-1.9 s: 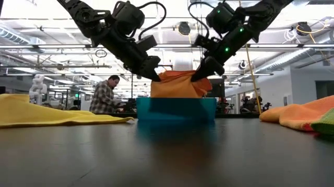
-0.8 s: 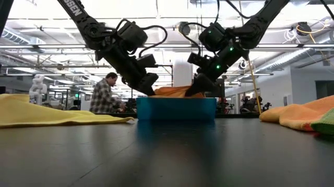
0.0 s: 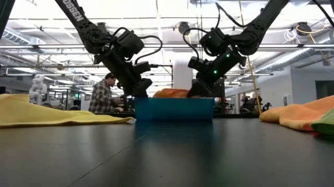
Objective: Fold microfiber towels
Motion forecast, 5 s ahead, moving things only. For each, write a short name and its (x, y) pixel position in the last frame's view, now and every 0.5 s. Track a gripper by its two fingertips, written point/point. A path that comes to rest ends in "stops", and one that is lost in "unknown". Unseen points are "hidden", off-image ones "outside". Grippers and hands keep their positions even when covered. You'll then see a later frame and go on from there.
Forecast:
left gripper: (147, 102)/(150, 100) (152, 99)/(153, 98) (150, 44)/(152, 43) (129, 42)/(131, 43) (124, 45)/(126, 45) (126, 39)/(128, 39) (128, 38)/(130, 38) (126, 45)/(129, 44) (119, 62)/(123, 60) (117, 79)/(121, 77) (123, 98)/(126, 96)
right gripper: (187, 98)/(186, 96) (184, 87)/(182, 86) (189, 50)/(188, 49) (212, 43)/(211, 43) (214, 42)/(213, 43) (205, 49)/(204, 50) (201, 57)/(200, 56) (200, 59)/(199, 58) (203, 55)/(202, 54) (205, 53)/(204, 51) (207, 54)/(206, 52)

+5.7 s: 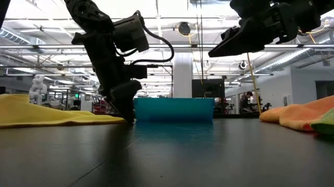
yellow microfiber towel: (44, 114) (63, 115) (97, 111) (100, 108) (103, 105) (103, 104) (103, 103) (100, 102) (96, 100) (97, 101) (99, 102)
left gripper: (131, 123)/(133, 122) (145, 96)/(147, 95) (169, 54)/(171, 52) (171, 51)/(173, 49) (173, 47)/(175, 45) (167, 49)/(170, 47) (159, 51)/(162, 49) (143, 54)/(146, 52) (117, 58)/(120, 56) (89, 80)/(95, 78) (63, 99)/(72, 94)
right gripper: (210, 56)/(208, 53) (206, 44)/(205, 42) (191, 60)/(189, 58) (182, 61)/(183, 56) (174, 63)/(177, 54) (171, 61)/(173, 54) (170, 59)/(170, 55) (169, 59)/(168, 56) (168, 61)/(167, 58) stops

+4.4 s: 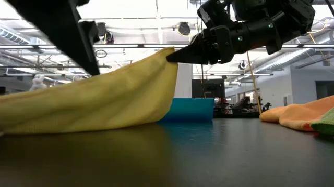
yellow microfiber towel: (96, 101) (99, 102) (102, 103) (104, 104) (114, 88) (141, 65) (159, 58) (159, 43) (162, 42) (154, 58) (155, 57)
left gripper: (94, 76)/(100, 74) (68, 95)/(77, 91) (42, 114)/(54, 108) (16, 133)/(31, 125) (43, 84)/(47, 81) (80, 23)/(82, 20) (93, 9)/(95, 7) outside outside outside outside

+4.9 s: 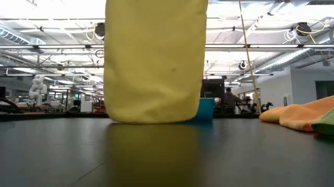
yellow microfiber towel: (154, 57) (158, 58) (164, 62) (153, 60) (159, 58) (159, 65) (155, 90) (160, 108) (168, 114) (171, 117) (172, 120)
left gripper: outside outside outside outside outside outside (69, 43)/(73, 39) (81, 87)/(84, 85) (94, 104)/(97, 101) (104, 92)/(107, 89) (114, 76)/(117, 73)
right gripper: outside outside outside outside outside (232, 21)/(231, 19) (242, 48)/(240, 45) (228, 80)/(225, 78) (223, 91)/(221, 88) (221, 82)/(221, 78) (220, 70)/(221, 65)

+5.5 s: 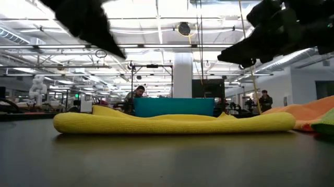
left gripper: (124, 59)/(126, 57) (131, 32)/(134, 29) (120, 59)/(123, 55) (109, 86)/(113, 82) (107, 103)/(112, 99) (93, 122)/(103, 119) (98, 109)/(106, 106) (109, 88)/(113, 86) (135, 93)/(137, 90) (170, 115)/(174, 111) (206, 137)/(211, 132)
right gripper: (218, 58)/(221, 52) (231, 56)/(229, 52) (242, 78)/(232, 76) (252, 100)/(236, 99) (226, 108)/(218, 104) (226, 119)/(219, 116) (230, 115)/(221, 113) (232, 107)/(222, 105) (231, 104)/(220, 103) (228, 106)/(218, 105) (225, 108)/(216, 106)

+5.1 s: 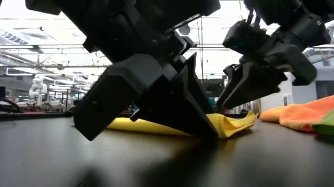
yellow microfiber towel: (171, 123) (166, 122) (167, 119) (168, 118) (172, 118) (177, 112) (169, 101) (141, 100) (130, 100) (126, 106) (128, 110)
left gripper: (213, 142)/(219, 136) (204, 133)/(209, 129) (204, 119)/(209, 114) (203, 116)/(208, 112) (182, 125)/(188, 121) (132, 124)/(137, 120) (82, 101)/(88, 97) (54, 103)/(60, 99) (62, 81)/(67, 76) (85, 91)/(89, 88) (100, 97)/(103, 94)
right gripper: (224, 108)/(216, 106) (251, 107)/(232, 100) (256, 124)/(239, 114) (254, 127)/(240, 118) (256, 123)/(248, 116) (271, 108)/(268, 104) (283, 90)/(278, 84) (240, 79)/(237, 74) (218, 86)/(215, 81) (192, 95)/(190, 91) (183, 102)/(181, 99)

